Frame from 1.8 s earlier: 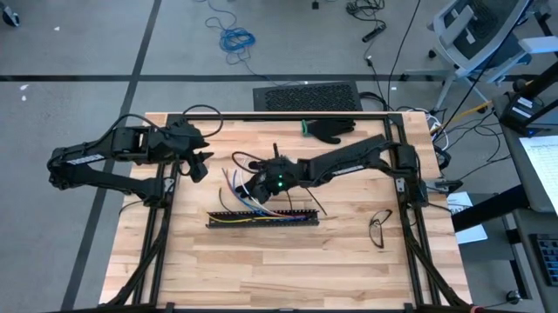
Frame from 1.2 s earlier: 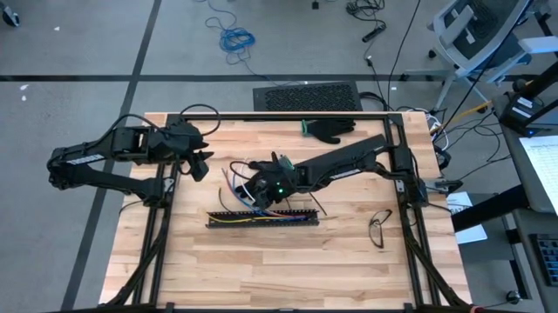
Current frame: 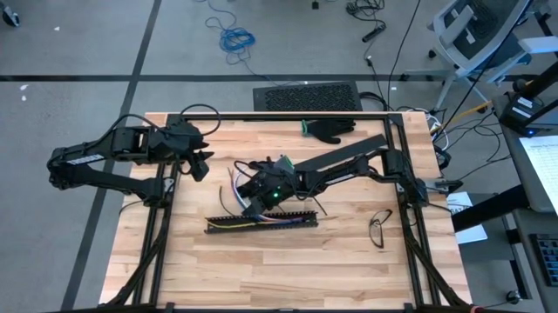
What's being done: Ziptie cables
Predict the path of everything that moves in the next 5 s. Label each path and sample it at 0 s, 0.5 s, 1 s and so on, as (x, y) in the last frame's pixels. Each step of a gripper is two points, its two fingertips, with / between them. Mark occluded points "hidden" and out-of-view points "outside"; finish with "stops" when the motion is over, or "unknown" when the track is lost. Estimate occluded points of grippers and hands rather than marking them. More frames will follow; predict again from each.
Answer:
black slotted cable duct: (262, 222) (256, 226) (256, 226) (256, 226) (256, 226) (256, 226) (256, 226) (267, 222) (277, 219) stops
black zip tie: (224, 207) (221, 209) (221, 209) (221, 209) (221, 209) (221, 209) (221, 209) (229, 204) (237, 200) stops
black zip tie: (271, 197) (260, 198) (260, 198) (260, 198) (260, 198) (260, 198) (260, 198) (274, 195) (287, 192) stops
robot's left gripper: (208, 145)/(212, 152) (207, 142)/(211, 150) (206, 141)/(211, 149) (206, 142)/(211, 149) (198, 172)/(203, 179) (188, 226)/(188, 227) (189, 228)/(189, 228) (213, 227)/(213, 227) (225, 211)/(225, 211) (233, 207)/(233, 207) (222, 196)/(222, 196)
robot's right gripper: (243, 212)/(247, 211) (239, 222)/(243, 219) (246, 226)/(250, 222) (238, 210)/(242, 207) (252, 171)/(255, 167) (291, 118)/(296, 114) (294, 121)/(299, 116) (293, 123)/(298, 119) (291, 130)/(295, 125) (278, 174)/(281, 169) (260, 199)/(263, 194)

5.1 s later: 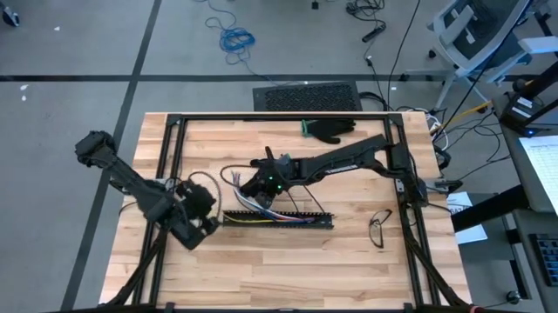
robot's left gripper: (217, 199)/(217, 199) (214, 217)/(214, 217) (220, 225)/(220, 226) (222, 220)/(223, 229) (223, 222)/(224, 231) (220, 214)/(220, 223) (222, 218)/(223, 227) (226, 215)/(226, 220) (228, 218)/(228, 218) (230, 224)/(230, 225) (230, 223)/(230, 224)
robot's right gripper: (259, 195)/(262, 191) (261, 189)/(261, 189) (260, 188)/(260, 188) (258, 187)/(258, 187) (259, 186)/(259, 186) (258, 185)/(258, 185) (258, 185)/(258, 185) (257, 194)/(257, 194) (256, 194)/(256, 194) (249, 193)/(250, 192) (252, 193)/(256, 189)

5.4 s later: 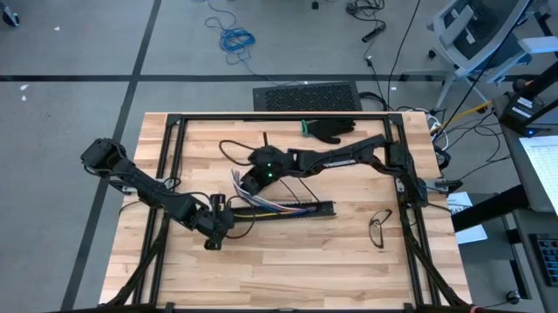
black slotted cable duct: (282, 211) (282, 213) (283, 218) (284, 232) (284, 229) (286, 226) (287, 223) (286, 221) (291, 222) (296, 223) (299, 223)
bundle of colored cables: (265, 204) (265, 206) (264, 213) (261, 223) (257, 224) (258, 223) (259, 221) (259, 220) (264, 221) (267, 221) (269, 222)
black zip tie: (240, 196) (240, 196) (238, 197) (235, 198) (229, 200) (232, 199) (235, 198) (235, 198) (238, 198) stops
black zip tie: (288, 188) (286, 191) (279, 196) (275, 203) (272, 204) (274, 201) (276, 198) (277, 197) (281, 197) (286, 198) (287, 199)
robot's left gripper: (230, 223)/(230, 224) (230, 223)/(230, 224) (230, 223)/(230, 224) (230, 223)/(230, 224) (229, 224)/(229, 225) (231, 220)/(231, 221) (231, 220)/(231, 221) (231, 220)/(231, 221) (237, 221)/(236, 222) (245, 221)/(245, 222) (245, 223)/(245, 224)
robot's right gripper: (242, 179)/(242, 179) (254, 196)/(254, 196) (247, 205)/(247, 205) (243, 210)/(243, 210) (239, 213)/(239, 213) (247, 218)/(247, 218) (253, 213)/(253, 213) (246, 186)/(246, 186) (247, 188)/(247, 188) (246, 189)/(246, 189) (243, 184)/(243, 184)

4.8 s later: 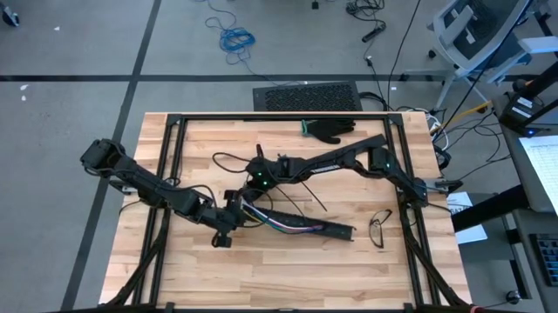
black slotted cable duct: (299, 223) (299, 223) (299, 216) (301, 227) (300, 226) (300, 226) (298, 224) (295, 222) (294, 213) stops
black zip tie: (243, 197) (238, 199) (230, 198) (234, 200) (236, 201) (237, 202) (235, 202) (232, 200) stops
black zip tie: (289, 199) (284, 200) (282, 199) (281, 203) (282, 201) (283, 201) (282, 201) (279, 200) (276, 195) stops
robot's right gripper: (245, 191)/(245, 191) (238, 185)/(238, 185) (228, 197)/(228, 197) (233, 197)/(233, 197) (227, 188)/(227, 188) (227, 190)/(227, 190) (239, 142)/(239, 142) (306, 192)/(306, 189) (309, 224)/(309, 216) (304, 211)/(304, 206) (298, 220)/(298, 211)

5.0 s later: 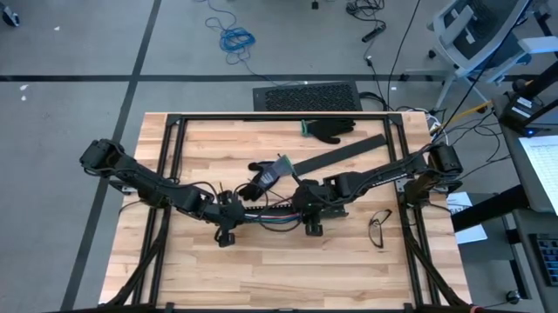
black zip tie: (276, 195) (276, 195) (282, 194) (285, 192) (287, 191) (291, 186) (296, 181) (300, 177) (304, 174) (310, 172) (313, 173)
robot's right gripper: (298, 220)/(298, 211) (298, 220)/(298, 211) (298, 220)/(298, 212) (298, 217)/(298, 216) (297, 217)/(297, 215) (304, 215)/(304, 214) (304, 212)/(304, 210) (308, 207)/(308, 206) (314, 207)/(314, 206) (319, 207)/(319, 206) (311, 208)/(312, 205)

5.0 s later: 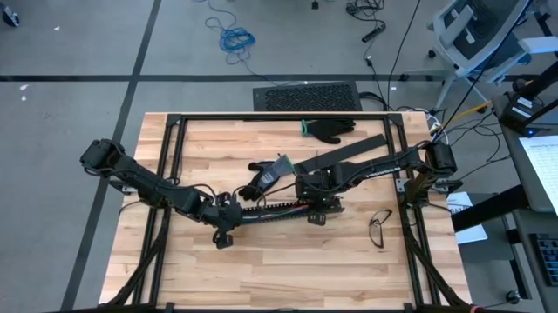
black zip tie: (313, 173) (313, 173) (314, 175) (317, 177) (321, 180) (323, 183) stops
robot's right gripper: (311, 208)/(312, 205) (313, 208)/(313, 205) (316, 212)/(318, 202) (321, 209)/(322, 199) (315, 201)/(317, 196) (312, 211)/(312, 211) (311, 210)/(311, 210) (311, 213)/(311, 213) (307, 212)/(307, 212) (295, 205)/(296, 201) (285, 205)/(289, 191)

